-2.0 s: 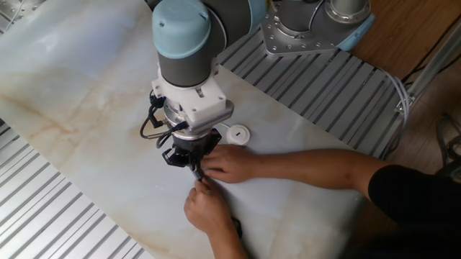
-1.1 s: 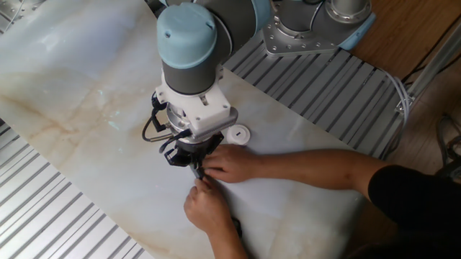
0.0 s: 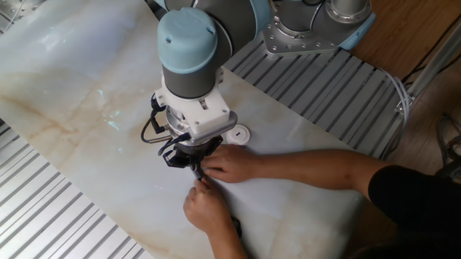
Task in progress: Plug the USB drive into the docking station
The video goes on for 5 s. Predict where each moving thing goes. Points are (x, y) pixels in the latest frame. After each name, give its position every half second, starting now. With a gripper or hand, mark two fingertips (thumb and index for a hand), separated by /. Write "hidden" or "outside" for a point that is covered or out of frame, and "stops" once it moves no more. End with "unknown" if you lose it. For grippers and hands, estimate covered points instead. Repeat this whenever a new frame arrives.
white USB plug: (195, 165) (197, 165) (195, 165) (196, 165) (196, 158) (198, 151) (208, 162) (216, 177) (222, 189) stops
hand on the left: (196, 181)/(193, 188) (197, 180)/(194, 187) (196, 180)/(193, 188) (197, 180)/(193, 187) (197, 180)/(193, 187) (196, 180)/(192, 188) (196, 179)/(192, 187) (196, 180)/(192, 187) (197, 180)/(192, 187) (196, 182)/(187, 185) (186, 194)/(165, 189)
hand on the right: (205, 171)/(202, 164) (205, 171)/(202, 164) (205, 171)/(202, 164) (205, 170)/(202, 163) (204, 170)/(199, 164) (204, 169)/(198, 164) (206, 170)/(199, 163) (211, 173)/(204, 165) (215, 176)/(207, 166) (216, 177)/(207, 168) (216, 179)/(206, 172)
gripper: (197, 165)/(196, 166) (198, 164)/(198, 165) (197, 166)/(197, 166) (197, 165)/(196, 165) (198, 158)/(197, 159) (197, 148)/(196, 148) (208, 157)/(208, 158) (218, 172)/(217, 172) (223, 180)/(222, 181) stops

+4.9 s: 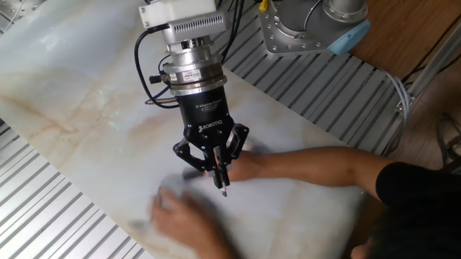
white USB plug: (223, 191) (216, 181) (208, 171) (202, 159) (194, 158) (193, 161) (192, 164) (191, 167) stops
hand on the left: (184, 194)/(162, 189) (193, 191)/(176, 187) (201, 188)/(190, 186) (200, 184)/(190, 187) stops
hand on the right: (216, 178)/(207, 171) (214, 184)/(203, 176) (212, 191)/(200, 181) (215, 196)/(211, 190) stops
gripper: (226, 183)/(225, 183) (221, 180)/(221, 180) (212, 168)/(211, 169) (203, 153)/(202, 153) (196, 153)/(196, 153) (194, 158)/(193, 158) (193, 161)/(192, 161) (192, 163)/(192, 163) stops

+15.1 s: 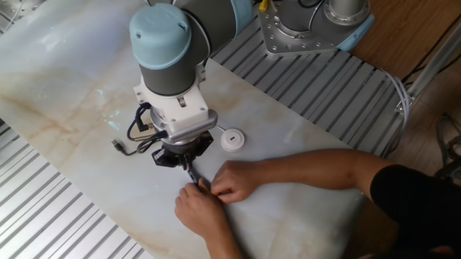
white USB plug: (187, 168) (190, 168) (190, 166) (188, 163) (188, 160) (189, 159) (189, 159) (187, 162) (185, 165) (183, 168) (184, 168)
gripper: (189, 166)/(189, 166) (191, 165)/(191, 165) (191, 165)/(190, 165) (189, 160)/(188, 161) (189, 155)/(188, 156) (189, 157)/(189, 157) (189, 153)/(189, 154) (187, 161)/(186, 161) (183, 165)/(182, 165) stops

